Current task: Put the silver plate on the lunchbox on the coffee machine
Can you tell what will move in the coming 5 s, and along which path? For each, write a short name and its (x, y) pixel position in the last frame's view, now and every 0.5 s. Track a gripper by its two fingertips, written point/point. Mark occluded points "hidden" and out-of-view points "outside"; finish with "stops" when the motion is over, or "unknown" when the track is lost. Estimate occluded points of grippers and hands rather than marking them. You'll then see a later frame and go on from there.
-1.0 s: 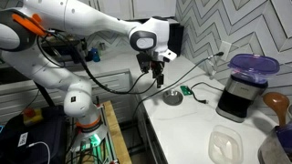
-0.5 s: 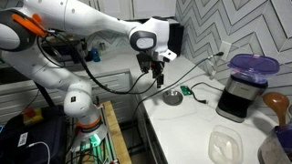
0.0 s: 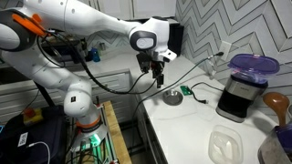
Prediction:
gripper: (159, 88)/(154, 79) (159, 88)/(154, 79) (159, 88)/(154, 79) (159, 88)/(154, 79) (159, 88)/(154, 79) (159, 88)/(154, 79) (159, 88)/(154, 79) (159, 88)/(155, 79) (169, 101)/(167, 88) (171, 107)/(169, 93) (171, 106)/(169, 93)

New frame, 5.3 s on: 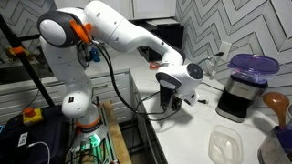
silver plate: (173, 97) (174, 97) hidden hidden hidden hidden (251, 30) (274, 44) (270, 47) (262, 52) (255, 58)
gripper: (172, 108)/(171, 97) (174, 103)/(174, 99) (180, 101)/(180, 101) (193, 95)/(193, 94) (188, 51)/(188, 51) (193, 51)/(193, 51) (234, 40)/(234, 40) (262, 51)/(263, 50) (256, 53)/(256, 53) (245, 60)/(246, 60) (243, 63)/(245, 60)

